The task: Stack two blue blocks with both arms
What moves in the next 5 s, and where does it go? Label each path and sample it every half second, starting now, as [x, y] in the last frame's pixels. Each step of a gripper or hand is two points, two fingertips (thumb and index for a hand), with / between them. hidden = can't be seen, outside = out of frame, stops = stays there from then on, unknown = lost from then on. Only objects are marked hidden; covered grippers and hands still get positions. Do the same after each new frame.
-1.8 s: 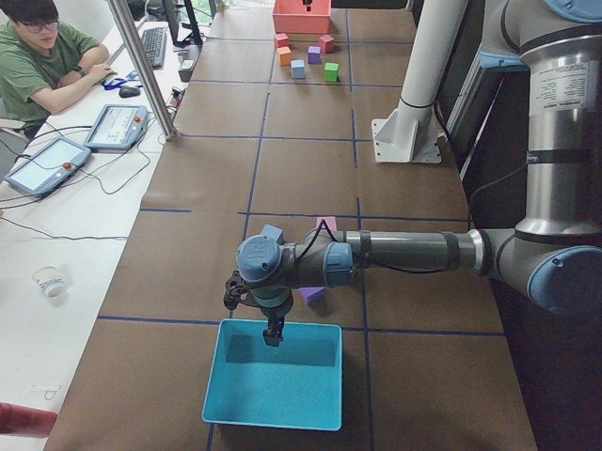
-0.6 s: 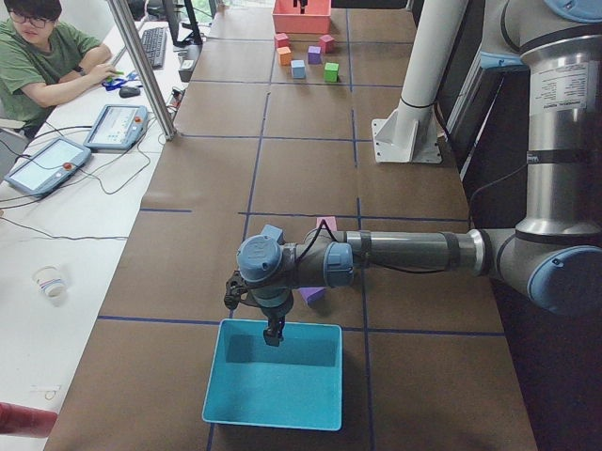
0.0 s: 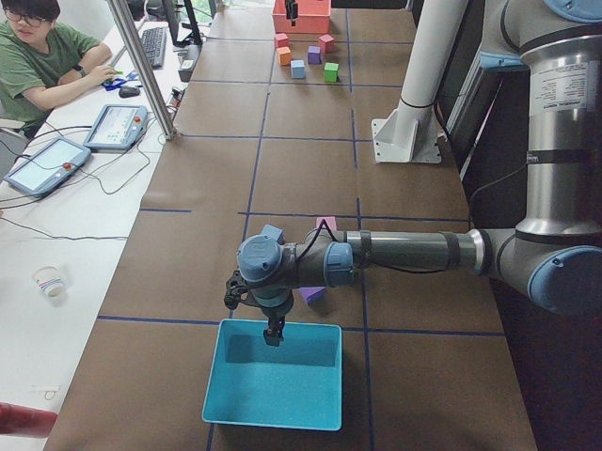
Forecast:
light blue block: [297, 69] [297, 69] [297, 69] [297, 69] [295, 70] [293, 71] [291, 74] [287, 98] [282, 121] [281, 131] [281, 132]
robot's right gripper: [294, 31]/[290, 25] [292, 44]/[291, 36] [294, 63]/[293, 54] [297, 70]/[295, 61] [300, 75]/[298, 66] [302, 80]/[300, 71] [294, 84]/[293, 78] [282, 111]/[283, 103] [281, 137]/[283, 128] [283, 142]/[286, 130] [277, 134]/[280, 121]

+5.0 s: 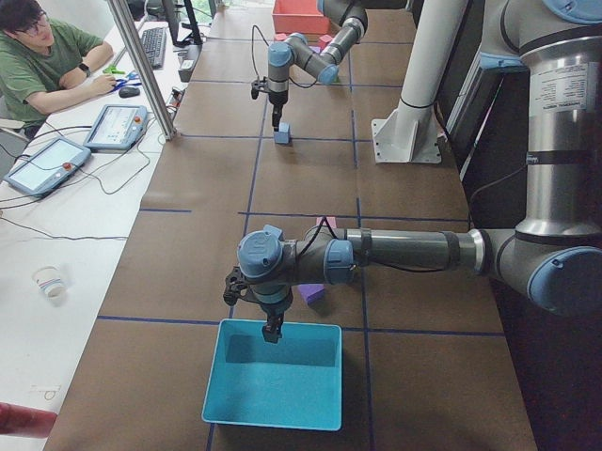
light blue block: [272, 239] [272, 239] [272, 239] [272, 239] [272, 239] [272, 239] [272, 239] [272, 239] [272, 239] [270, 232] [265, 211]
robot's left gripper: [278, 335]/[288, 302] [278, 336]/[287, 303] [264, 327]/[276, 295] [241, 306]/[257, 277] [245, 269]/[260, 243] [260, 239]/[274, 219] [263, 239]/[277, 220] [264, 244]/[277, 225] [267, 252]/[280, 233] [268, 248]/[278, 233] [265, 229]/[272, 217]
robot's right gripper: [277, 132]/[280, 119] [269, 91]/[269, 80] [275, 46]/[270, 37] [295, 14]/[289, 8] [309, 7]/[304, 0] stops

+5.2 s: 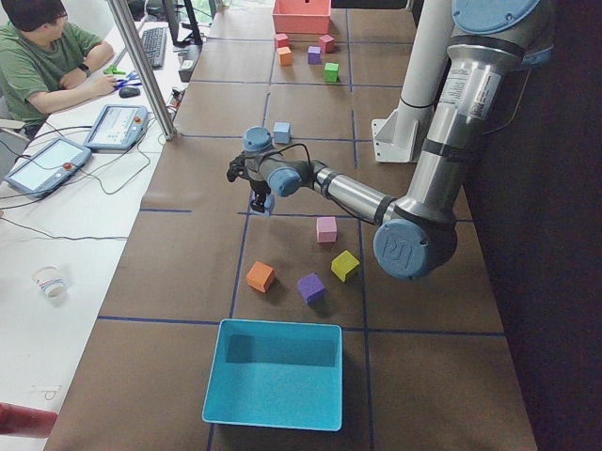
light blue block: [263, 204] [269, 153] [278, 124] [283, 117] [281, 119] [281, 120] [280, 120] hidden hidden hidden hidden
hand on the left: [63, 80]/[60, 86] [63, 80]/[60, 86] [63, 80]/[60, 86] [63, 80]/[60, 86] [64, 79]/[60, 86] [65, 78]/[61, 85] [67, 76]/[62, 83] [66, 73]/[62, 81] [64, 70]/[62, 79] stops
hand on the right: [110, 76]/[117, 82] [110, 76]/[117, 82] [110, 76]/[117, 82] [86, 63]/[91, 61] [36, 35]/[39, 18] [28, 31]/[26, 15] [29, 33]/[22, 20] [46, 41]/[40, 33] [74, 53]/[75, 51] [100, 65]/[107, 69] [103, 65]/[110, 69]
robot's left gripper: [262, 211]/[267, 200] [269, 157]/[272, 147] [279, 128]/[281, 119] [282, 122]/[285, 114] [281, 124]/[283, 117] [280, 126]/[283, 119] [280, 128]/[284, 116] [278, 122]/[283, 108] [278, 130]/[283, 115] [271, 182]/[282, 165] [278, 262]/[289, 236]

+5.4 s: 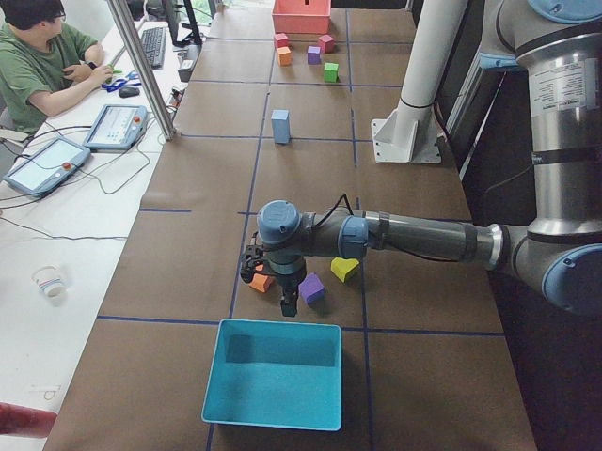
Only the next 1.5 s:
robot's left gripper: [293, 312]/[298, 281] [293, 330]/[298, 296] stops

